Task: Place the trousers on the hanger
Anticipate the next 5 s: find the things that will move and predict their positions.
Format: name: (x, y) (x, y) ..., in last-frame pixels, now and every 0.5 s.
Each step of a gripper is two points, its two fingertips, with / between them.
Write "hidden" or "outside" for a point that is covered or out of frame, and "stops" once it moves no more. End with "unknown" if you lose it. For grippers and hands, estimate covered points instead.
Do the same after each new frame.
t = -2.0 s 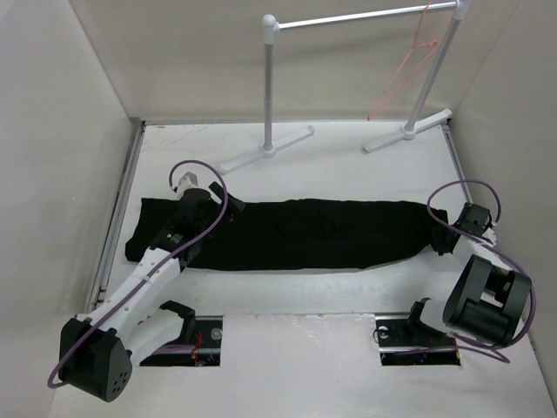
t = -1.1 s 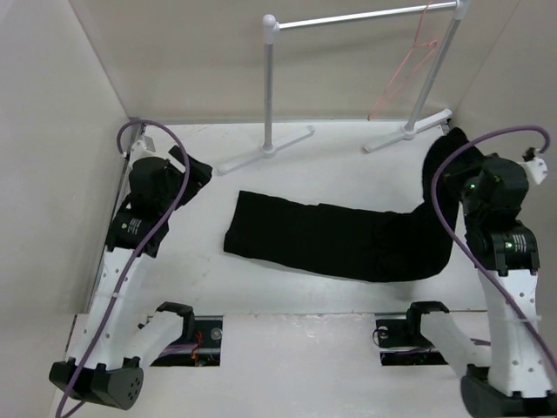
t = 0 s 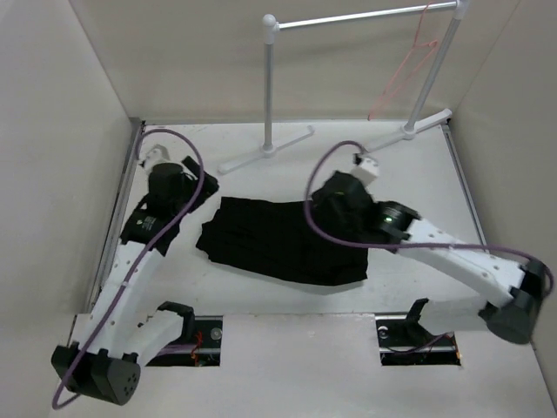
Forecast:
black trousers: (287, 240) (287, 240) (276, 237) (259, 233) stops
robot's left gripper: (194, 196)/(215, 180) (240, 212)/(256, 207) (207, 219)/(220, 211) (200, 189)/(220, 176) (288, 194)/(308, 190) (304, 204)/(323, 202) (305, 202)/(324, 201) (297, 205)/(313, 204) (299, 202)/(321, 200) (286, 192)/(310, 187) (244, 215)/(267, 206)
robot's right gripper: (311, 195)/(315, 197) (361, 213)/(378, 224) (346, 205)/(350, 208) (344, 187)/(350, 191) (326, 238)/(334, 241) (330, 244)/(333, 245) (331, 239)/(332, 240) (337, 254)/(337, 254) (338, 247)/(341, 248) (314, 235)/(314, 235) (309, 241)/(321, 248)

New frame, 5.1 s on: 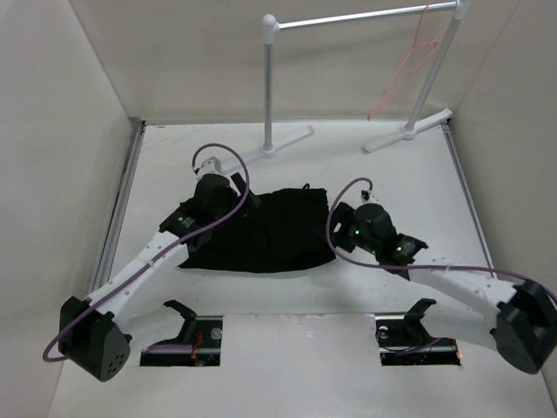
pink wire hanger: (406, 66) (406, 66) (406, 66) (404, 62) (402, 73) (375, 145) (359, 199) (361, 208) (361, 211) (350, 215) (341, 215)
robot's left gripper: (237, 210)/(258, 200) (244, 220)/(251, 217) (244, 225)/(254, 221) (245, 227)/(255, 223) (252, 207)/(263, 202) (311, 151)/(328, 148) (349, 180)/(365, 181) (355, 181)/(364, 182) (358, 187)/(362, 187) (337, 197)/(339, 197) (329, 198)/(331, 197)
robot's right gripper: (312, 228)/(325, 236) (382, 85)/(394, 94) (382, 79)/(394, 89) (384, 75)/(384, 76) (388, 91)/(388, 91) (363, 162)/(363, 162) (349, 216)/(349, 216) (353, 222)/(353, 222) (351, 223)/(351, 223) (352, 224)/(356, 226) (338, 215)/(348, 219)

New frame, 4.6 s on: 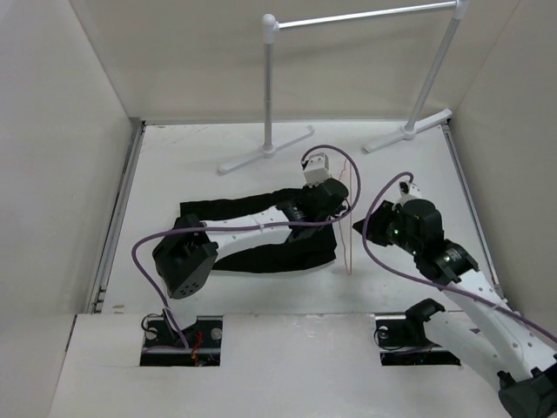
black trousers: (259, 233) (259, 233) (259, 233) (259, 233) (273, 230) (291, 227) (298, 227) (306, 218) (316, 207) (322, 224) (324, 204)
pink wire hanger: (347, 216) (338, 215) (330, 218) (328, 221) (311, 223) (282, 227) (288, 226) (306, 211) (325, 192) (336, 206) (338, 185)
robot's left gripper: (337, 196)/(339, 196) (326, 198)/(328, 197) (315, 205)/(317, 204) (313, 210)/(314, 209) (303, 212)/(305, 211) (263, 216)/(265, 216) (287, 208)/(289, 208) (306, 197)/(308, 197) (324, 167)/(327, 167) (336, 181)/(338, 182) (314, 156)/(352, 155)
robot's right gripper: (353, 224)/(354, 225) (335, 213)/(345, 218) (330, 208)/(339, 212) (320, 217)/(331, 221) (332, 211)/(333, 211) (359, 201)/(360, 202) (351, 203)/(364, 213) (337, 211)/(344, 213) (330, 211)/(339, 212) (315, 215)/(317, 215) (323, 199)/(323, 199)

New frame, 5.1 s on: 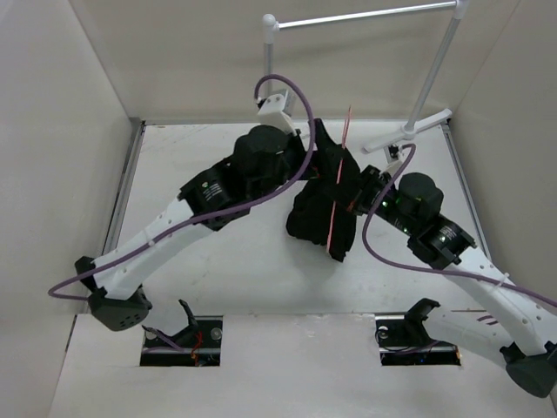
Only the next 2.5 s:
black trousers: (325, 199) (357, 137) (375, 110) (380, 110) (380, 105) (382, 112)
pink wire hanger: (339, 179) (366, 98) (382, 61) (386, 64) stops
robot's left gripper: (305, 153)/(343, 150) (229, 179)/(263, 171) (213, 208)/(245, 196) (217, 212)/(249, 200) (212, 213)/(243, 200) (201, 223)/(233, 209)
robot's right gripper: (325, 186)/(325, 186) (352, 98)/(352, 98) (367, 67)/(367, 67) (371, 76)/(371, 77) (370, 66)/(384, 85) (387, 106)/(405, 126)

